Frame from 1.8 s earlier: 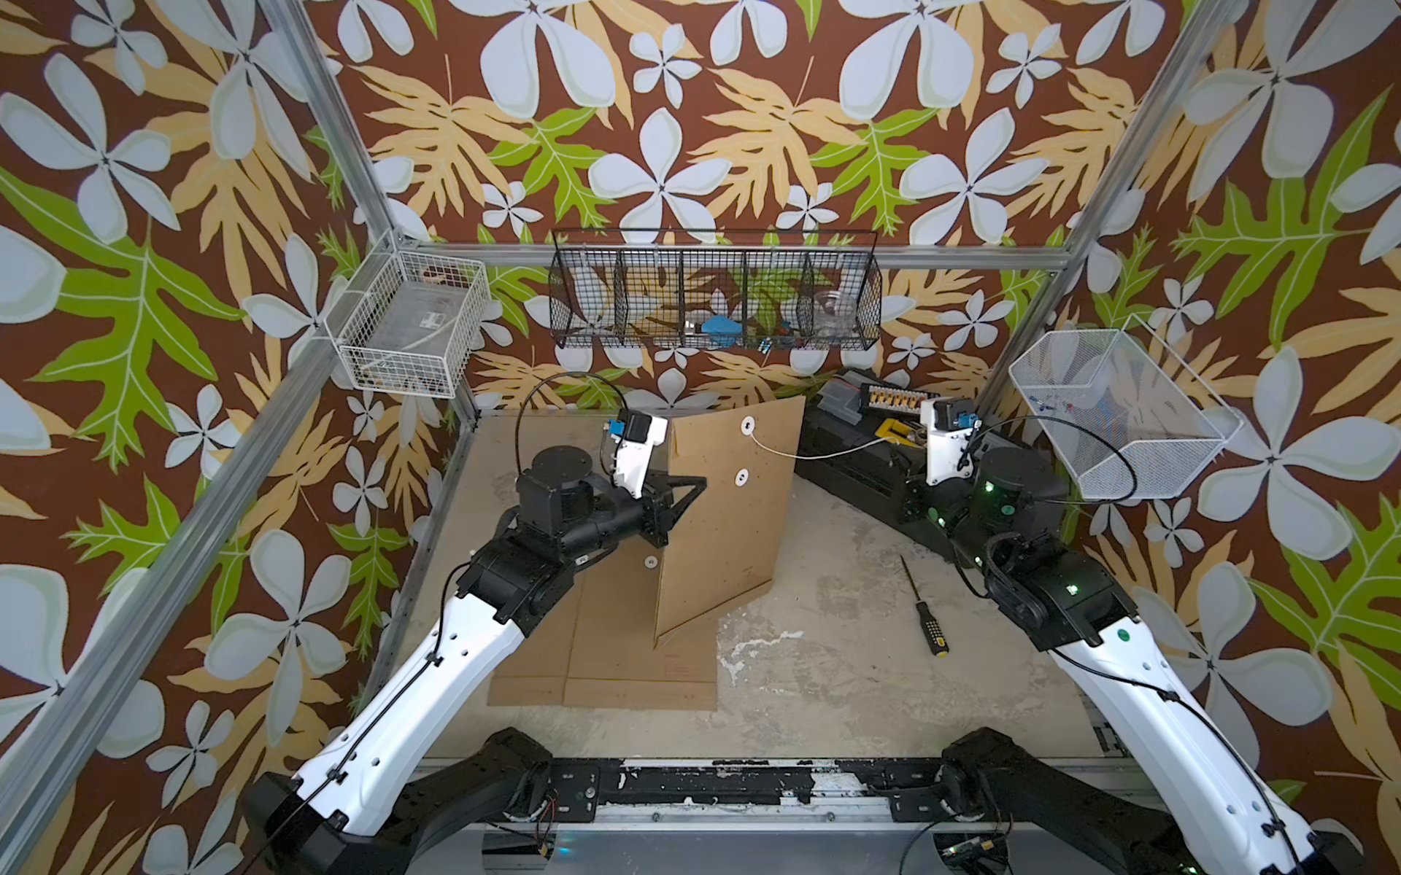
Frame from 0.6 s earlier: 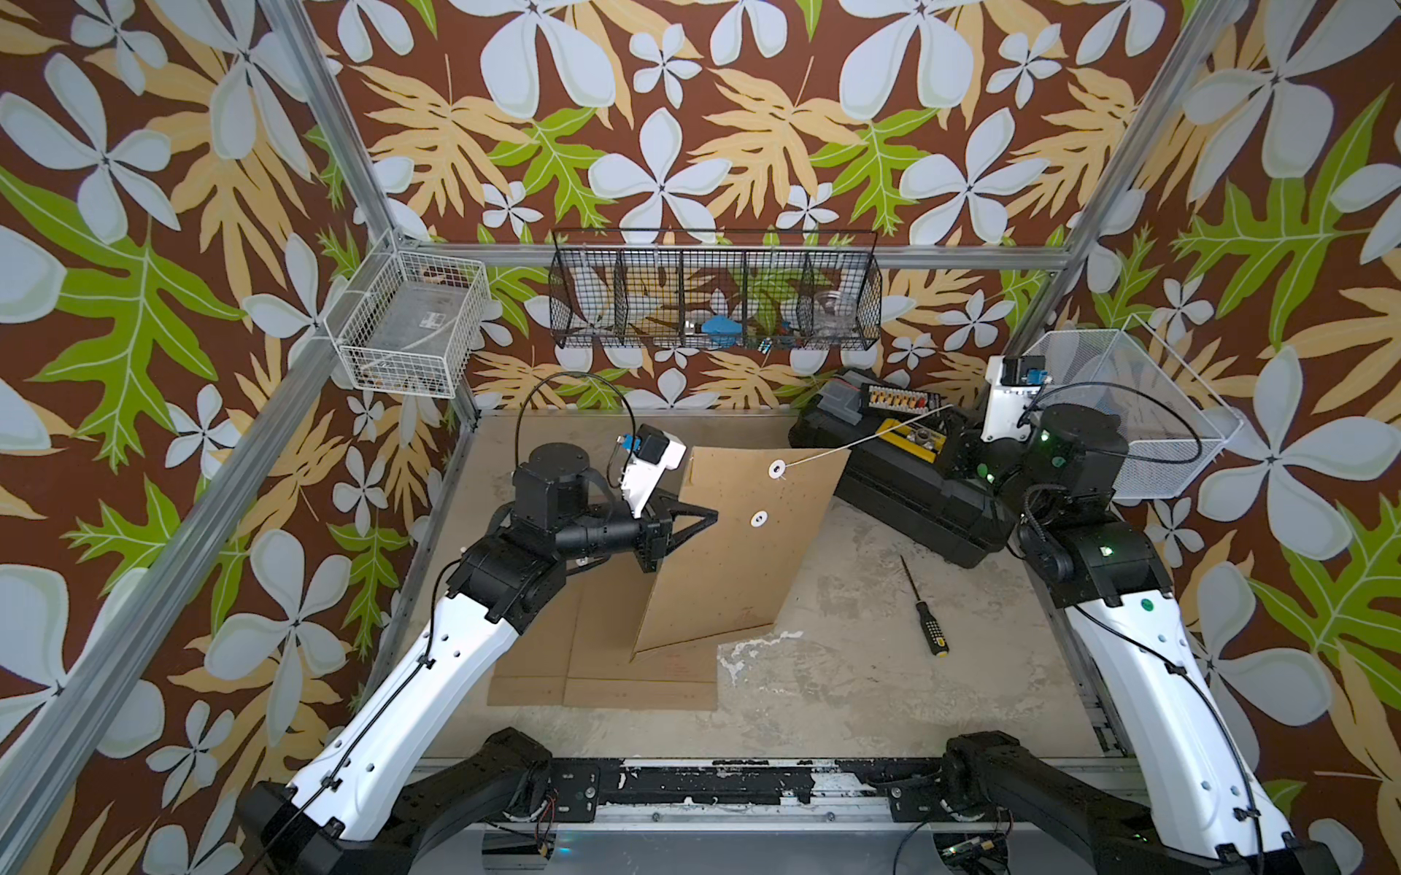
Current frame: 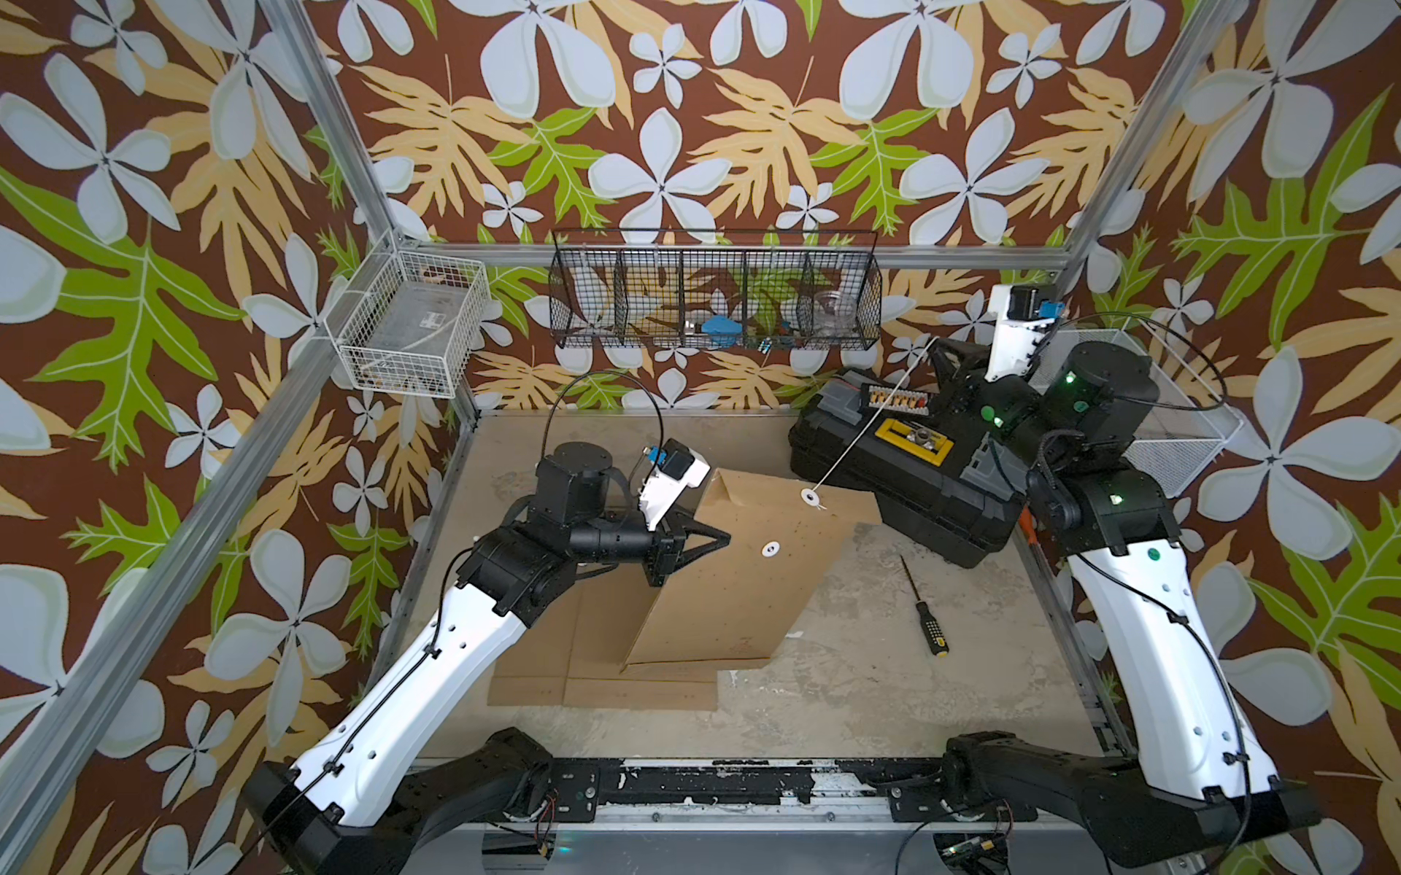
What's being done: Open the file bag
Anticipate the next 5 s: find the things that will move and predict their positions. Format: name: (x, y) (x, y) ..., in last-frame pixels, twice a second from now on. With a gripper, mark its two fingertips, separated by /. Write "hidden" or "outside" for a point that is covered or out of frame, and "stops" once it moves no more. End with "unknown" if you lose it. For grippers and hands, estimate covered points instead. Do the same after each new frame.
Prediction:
brown paper file bag: (746, 569) (760, 582) (762, 584) (764, 584) (758, 515) (756, 457) (761, 479) (764, 492) (765, 488) (773, 474) (828, 458)
robot's left gripper: (728, 537)/(729, 539) (740, 551)/(741, 552) (740, 555)/(740, 556) (735, 557)/(736, 559) (706, 476)/(707, 477) (709, 426)/(710, 428) (709, 452)/(709, 453) (707, 471)/(707, 472) (705, 475)/(706, 477) (698, 457)/(704, 474) (646, 482)/(681, 487)
robot's right gripper: (928, 342)/(930, 342) (874, 350)/(876, 350) (847, 392)/(860, 390) (863, 400)/(894, 397) (899, 424)/(927, 424) (855, 450)/(870, 427) (855, 425)/(861, 399) (853, 416)/(852, 390) (853, 413)/(852, 401) (851, 412)/(852, 410) (873, 435)/(874, 434)

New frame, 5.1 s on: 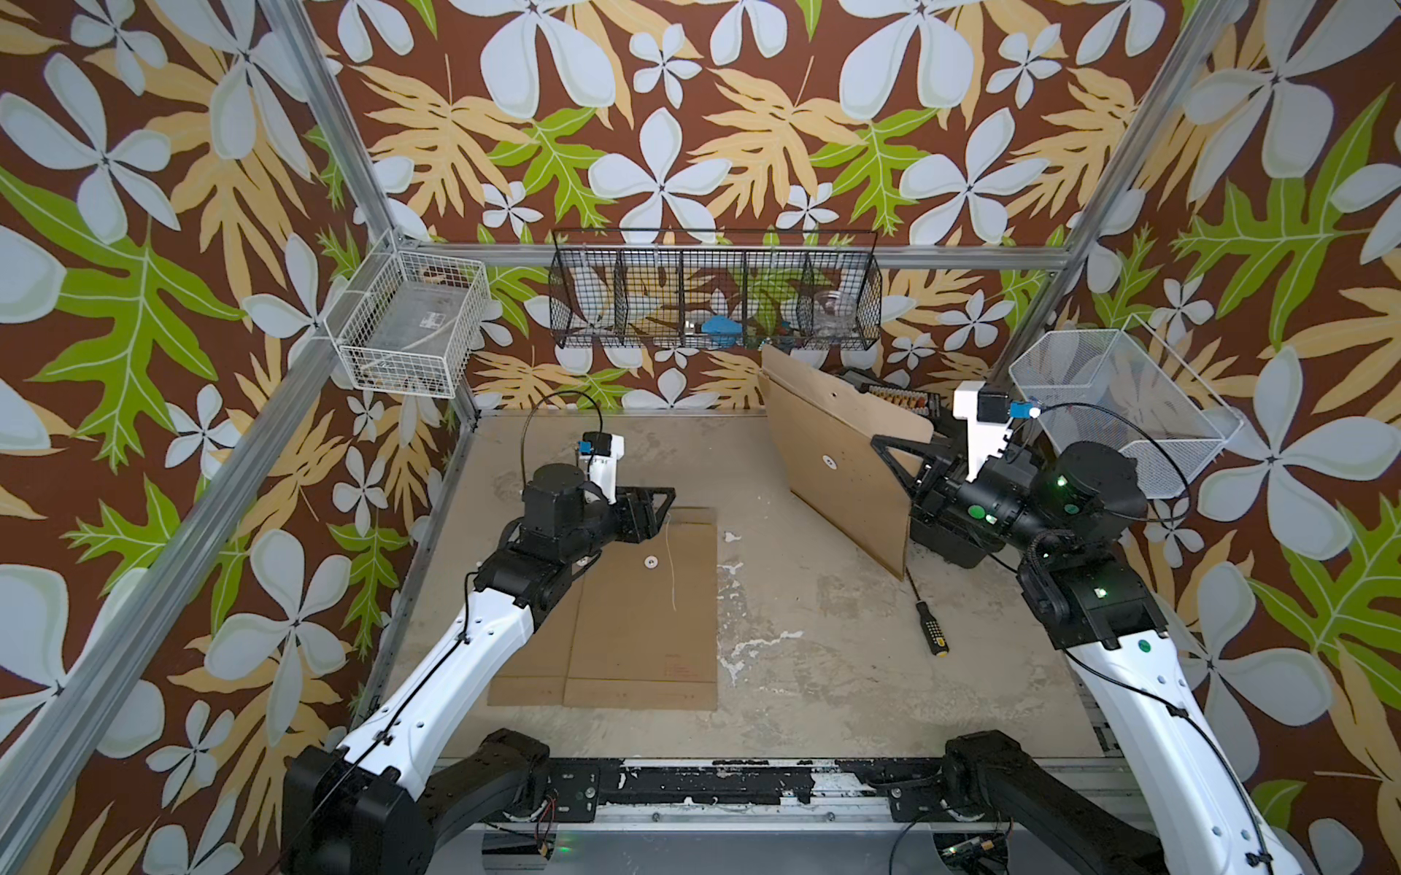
brown paper file bag: (843, 455) (810, 514) (803, 510) (783, 544) (755, 575) (766, 558) (738, 650) (738, 633) (738, 616) (738, 599) (736, 602)
robot's left gripper: (644, 492)/(673, 493) (639, 521)/(640, 521) (645, 500)/(646, 499) (636, 528)/(637, 527) (643, 510)/(644, 509) stops
robot's right gripper: (874, 439)/(875, 438) (863, 464)/(864, 463) (842, 482)/(843, 481) (823, 493)/(823, 492) (800, 522)/(800, 520) (801, 534)/(802, 532) (787, 565)/(787, 563) (778, 526)/(779, 525) (769, 503)/(771, 502) (767, 506)/(772, 504) (768, 511)/(801, 496)

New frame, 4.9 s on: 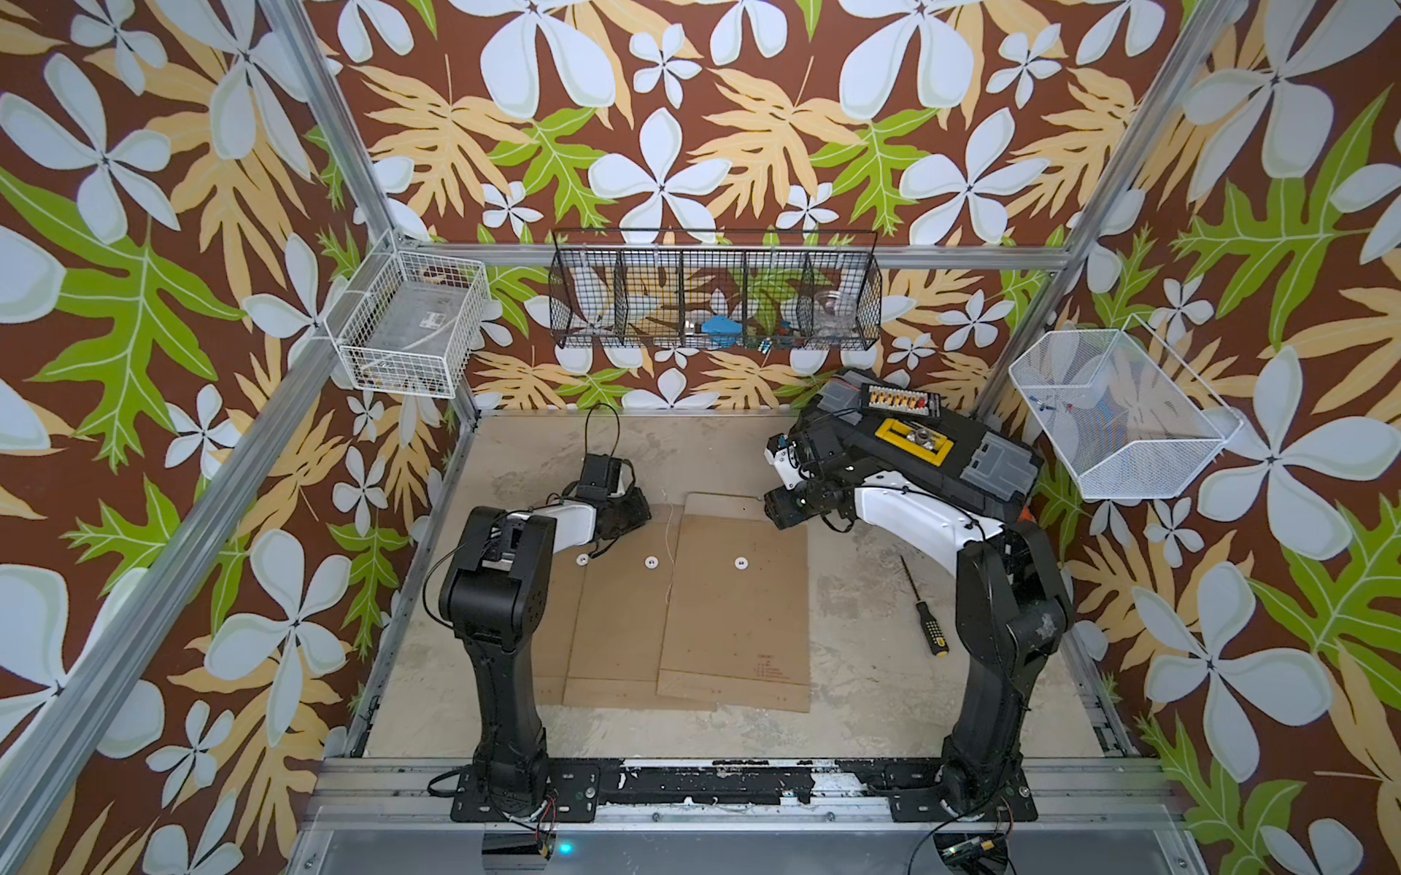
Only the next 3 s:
robot's left gripper: (642, 514)/(646, 512) (622, 472)/(659, 457) (554, 507)/(602, 487) (503, 548)/(557, 525) (502, 556)/(558, 539) (521, 547)/(577, 539) (519, 540)/(575, 531)
robot's right gripper: (767, 511)/(795, 498) (779, 493)/(825, 473) (838, 504)/(895, 487) (886, 515)/(947, 521) (900, 524)/(962, 530) (898, 529)/(957, 533) (887, 541)/(945, 542)

